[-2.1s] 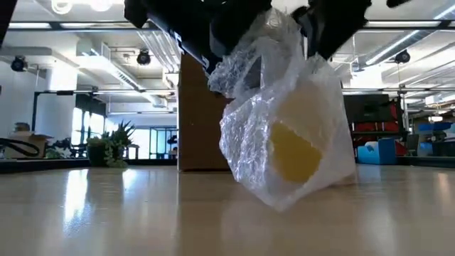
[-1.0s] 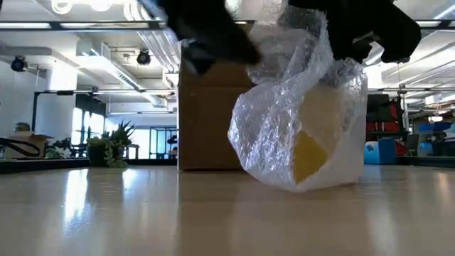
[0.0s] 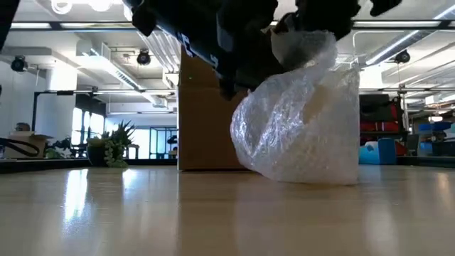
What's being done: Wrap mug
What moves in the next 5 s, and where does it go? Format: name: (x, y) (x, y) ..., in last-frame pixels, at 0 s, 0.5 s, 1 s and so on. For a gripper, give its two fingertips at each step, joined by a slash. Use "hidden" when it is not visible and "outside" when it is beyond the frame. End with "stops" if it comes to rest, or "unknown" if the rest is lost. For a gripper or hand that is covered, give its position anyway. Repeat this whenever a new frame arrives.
clear bubble wrap sheet: (300, 117) (304, 118) (311, 114) (319, 109) (318, 113) (314, 118) (312, 113) (309, 103) (309, 100) (313, 102) (311, 105)
left gripper: (297, 77)/(288, 81) (267, 80)/(259, 80) (267, 74)/(260, 72) (297, 71)/(289, 70) (299, 91)/(291, 91) (291, 108)/(285, 105) (291, 98)/(285, 96) (289, 90)/(282, 89) (289, 93)/(282, 91) (296, 75)/(288, 76) (288, 79)/(280, 79)
right gripper: (302, 75)/(313, 78) (315, 84)/(324, 82) (323, 90)/(331, 84) (323, 89)/(330, 84) (314, 82)/(321, 78) (294, 70)/(301, 67) (332, 103)/(339, 98) (336, 100)/(344, 95) (328, 78)/(336, 74) (331, 87)/(340, 82) (335, 93)/(343, 88)

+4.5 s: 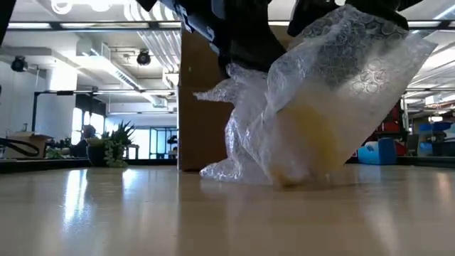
yellow mug: (304, 133) (297, 132) (290, 130) (284, 129) (284, 129) (285, 129) (285, 130) (281, 130) (272, 128) (268, 127) (267, 127)
clear bubble wrap sheet: (313, 102) (311, 105) (310, 108) (309, 111) (310, 114) (309, 116) (303, 115) (294, 113) (278, 111) (282, 116) (285, 118)
left gripper: (296, 75)/(288, 76) (288, 79)/(280, 79) (280, 82)/(272, 82) (270, 86)/(263, 84) (256, 76)/(248, 74) (249, 38)/(239, 36) (247, 74)/(239, 72) (238, 96)/(232, 93) (221, 95)/(215, 93) (229, 79)/(222, 76) (209, 96)/(202, 93)
right gripper: (331, 87)/(340, 82) (335, 93)/(343, 88) (338, 99)/(346, 94) (336, 100)/(344, 96) (317, 88)/(325, 85) (320, 91)/(329, 89) (318, 90)/(326, 88) (310, 89)/(318, 87) (295, 87)/(303, 86) (304, 96)/(313, 94) (306, 97)/(316, 95)

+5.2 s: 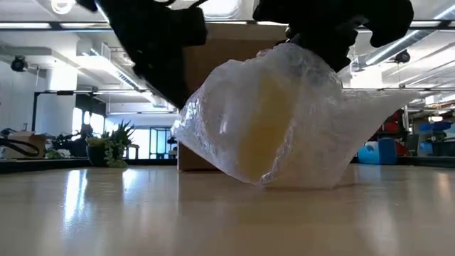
yellow mug: (267, 127) (267, 129) (272, 130) (282, 130) (285, 130) (288, 130) stops
clear bubble wrap sheet: (285, 118) (291, 118) (298, 117) (311, 114) (315, 116) (318, 117) stops
left gripper: (193, 115)/(187, 111) (243, 81)/(236, 81) (254, 73)/(246, 75) (246, 75)/(239, 76) (243, 73)/(237, 74) (244, 70)/(238, 73) (247, 70)/(241, 73) (243, 65)/(237, 68) (226, 72)/(220, 74) (219, 78)/(214, 81) (223, 74)/(217, 78)
right gripper: (306, 97)/(315, 95) (303, 91)/(311, 89) (299, 81)/(308, 80) (300, 68)/(308, 67) (300, 78)/(309, 76) (302, 90)/(311, 88) (285, 84)/(292, 82) (276, 80)/(284, 78) (284, 77)/(291, 74) (289, 76)/(297, 74) (300, 89)/(308, 87)

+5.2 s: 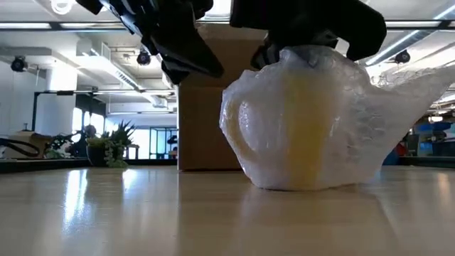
yellow mug: (289, 129) (289, 129) (291, 129) (292, 129) (293, 129) (293, 129) (291, 129) (297, 126) (306, 128) (308, 129) (310, 129)
left gripper: (224, 72)/(218, 76) (224, 72)/(218, 77) (224, 73)/(218, 77) (224, 72)/(218, 76) (225, 71)/(219, 75) (225, 69)/(219, 74) (226, 69)/(220, 74) (226, 69)/(220, 74) (226, 69)/(220, 74) (226, 68)/(220, 73) (246, 63)/(240, 68)
right gripper: (300, 94)/(309, 92) (296, 88)/(304, 86) (283, 79)/(290, 76) (271, 70)/(277, 68) (268, 66)/(274, 65) (266, 63)/(272, 62) (277, 86)/(285, 85) (287, 99)/(295, 97) (289, 51)/(295, 50) (355, 57)/(383, 44) (406, 78)/(430, 65)

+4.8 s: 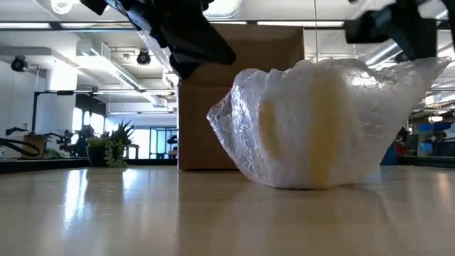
yellow mug: (308, 129) (313, 129) (316, 129) (317, 129) (317, 129) (316, 129) (316, 129) (317, 129) (318, 129) (298, 103) (274, 72)
clear bubble wrap sheet: (322, 121) (326, 121) (326, 121) (314, 123) (304, 124) (306, 121) (307, 119) (301, 123) (296, 127) (281, 102) (264, 71)
left gripper: (236, 58)/(230, 63) (260, 72)/(254, 75) (275, 80)/(269, 83) (276, 80)/(270, 83) (277, 80)/(270, 83) (276, 80)/(270, 83) (275, 80)/(269, 82) (276, 79)/(270, 82) (277, 79)/(271, 82) (259, 63)/(253, 67) (235, 44)/(230, 48)
right gripper: (427, 78)/(454, 63) (376, 77)/(391, 70) (357, 82)/(365, 80) (346, 90)/(353, 88) (320, 90)/(328, 88) (313, 81)/(320, 79) (310, 79)/(315, 76) (322, 107)/(317, 95) (334, 135)/(319, 114) (309, 107)/(301, 95) (274, 66)/(276, 66)

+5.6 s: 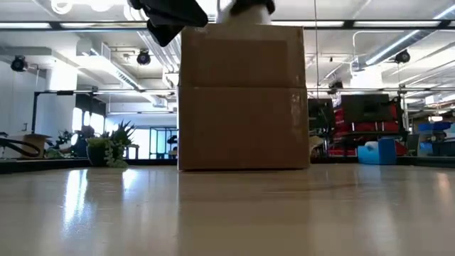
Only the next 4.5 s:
left gripper: (208, 21)/(203, 25) (207, 21)/(202, 25) (207, 21)/(202, 25) (205, 20)/(200, 24) (199, 0)/(193, 0) (151, 16)/(146, 20) (143, 48)/(139, 52) (144, 50)/(140, 53) (138, 57)/(134, 61) (123, 63)/(119, 67)
right gripper: (233, 17)/(247, 31) (234, 46)/(249, 55) (234, 76)/(250, 79) (254, 40)/(267, 36) outside (309, 22)/(315, 11) (328, 73)/(333, 75) (342, 80)/(346, 83) (353, 73)/(357, 76) (356, 66)/(360, 70)

